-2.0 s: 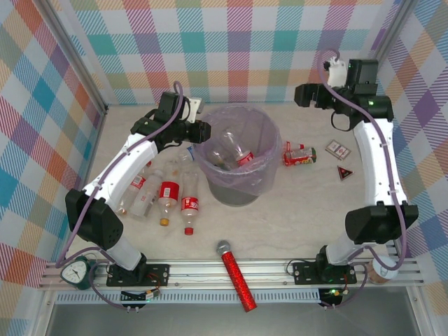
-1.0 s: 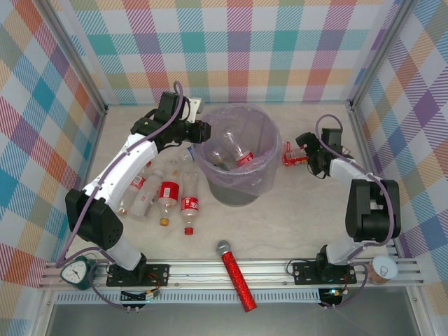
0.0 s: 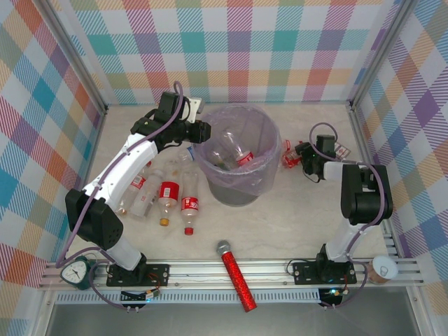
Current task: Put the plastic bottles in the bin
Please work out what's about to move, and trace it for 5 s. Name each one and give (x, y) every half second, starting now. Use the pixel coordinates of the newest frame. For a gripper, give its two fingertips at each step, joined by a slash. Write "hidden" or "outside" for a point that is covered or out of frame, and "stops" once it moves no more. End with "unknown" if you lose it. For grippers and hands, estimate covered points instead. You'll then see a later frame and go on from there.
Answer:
bottle with red and green label: (291, 158) (298, 152) (274, 143) (250, 134) (234, 133) (228, 150) (223, 166) stops
robot's right gripper: (299, 149)/(303, 161) (309, 136)/(317, 145) (320, 94)/(333, 96) (246, 101)/(256, 97) (229, 122)/(238, 118) (228, 141)/(238, 139) (227, 145)/(239, 142) (231, 139)/(245, 135) (260, 115)/(280, 113) (296, 113)/(315, 128) (289, 131)/(302, 150)

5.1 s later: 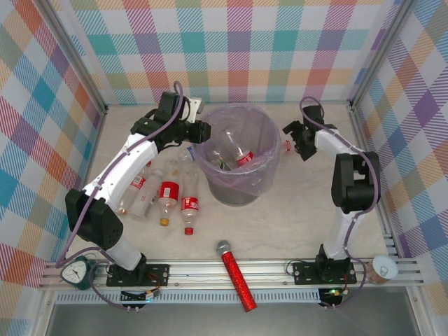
grey bin with purple liner: (237, 153) (237, 153) (237, 153) (238, 153) (240, 153) (241, 153) (244, 154) (244, 155) (245, 154) (247, 154) (249, 154)
slim red-capped water bottle: (282, 146) (282, 146) (282, 147) (291, 134) (302, 117) (295, 110) (250, 123) (243, 146) (237, 159) stops
clear cola bottle: (239, 150) (239, 150) (239, 150) (240, 151) (242, 151) (244, 152) (246, 153) (248, 152) (249, 151) stops
robot's left gripper: (202, 132)/(209, 133) (202, 132)/(209, 133) (202, 132)/(209, 133) (202, 132)/(209, 133) (203, 132)/(209, 133) (210, 132)/(217, 133) (211, 133)/(218, 133) (212, 133)/(219, 133) (213, 132)/(220, 133) (211, 133)/(224, 134) (201, 131)/(225, 135)
robot's right gripper: (287, 134)/(300, 152) (280, 134)/(292, 151) (284, 138)/(291, 147) (291, 133)/(298, 140) (311, 108)/(320, 112) (298, 88)/(309, 89) (243, 110)/(252, 107) (236, 143)/(244, 139) (235, 146)/(248, 137) (233, 125)/(252, 111) (263, 110)/(282, 104)

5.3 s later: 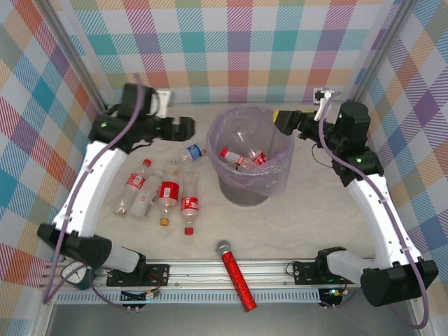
red-capped bottle with red label: (132, 188) (132, 188) (132, 188) (133, 188) (132, 190) (130, 185) (123, 152) (155, 113) (196, 99) (235, 113) (257, 125)
robot's left gripper: (164, 125)/(191, 127) (114, 164)/(139, 157) (126, 176)/(147, 173) (128, 181)/(147, 179) (130, 182)/(145, 181) (128, 177)/(142, 175) (121, 139)/(137, 137) (146, 104)/(161, 103) (199, 88)/(212, 89) (244, 108)/(256, 111) (259, 114)/(270, 116)
robot's right gripper: (276, 113)/(294, 112) (278, 136)/(294, 140) (282, 134)/(297, 139) (281, 135)/(295, 139) (281, 135)/(296, 140) (282, 133)/(295, 138) (285, 126)/(295, 131) (289, 133)/(293, 135) (290, 138)/(296, 141) (287, 138)/(291, 140) (286, 137)/(290, 139)

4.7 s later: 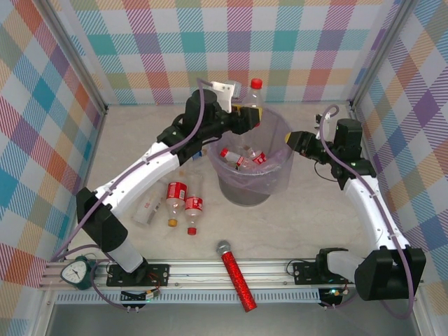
red-capped bottle with red label: (251, 119) (262, 129) (261, 134) (255, 137) stops
robot's left gripper: (248, 109)/(260, 112) (260, 123)/(271, 125) (254, 123)/(272, 129) (253, 115)/(267, 119) (251, 125)/(257, 127) (255, 142)/(260, 143) (243, 137)/(257, 141) (178, 112)/(195, 110) (181, 142)/(203, 142) (182, 144)/(203, 147) (183, 151)/(202, 154)

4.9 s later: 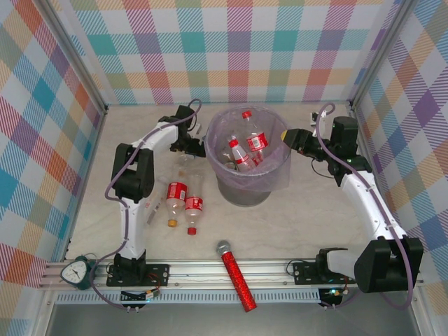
bottle with blue cap and label: (191, 151) (188, 147) (178, 129) (166, 99) (232, 115) (233, 133) (230, 147) (230, 149) stops
robot's left gripper: (183, 150)/(203, 154) (182, 148)/(194, 150) (172, 129)/(185, 130) (164, 100)/(177, 101) (224, 111)/(236, 117) (224, 128)/(239, 136) (222, 123)/(239, 132) (228, 133)/(239, 139) (230, 134)/(242, 140) (218, 123)/(241, 134) (154, 136)/(180, 134)

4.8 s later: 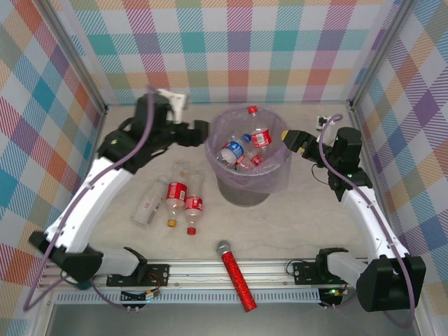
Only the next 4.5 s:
yellow-capped bottle with red label: (176, 193) (176, 193) (176, 193) (176, 193) (176, 189) (176, 159) (174, 114) (227, 109) (240, 138) (245, 154)
robot's left gripper: (178, 120)/(205, 126) (165, 157)/(189, 155) (170, 168)/(190, 164) (173, 174)/(191, 171) (175, 168)/(190, 166) (162, 129)/(178, 126) (152, 88)/(165, 83) (215, 81)/(227, 81) (236, 117)/(249, 117) (244, 136)/(257, 138)

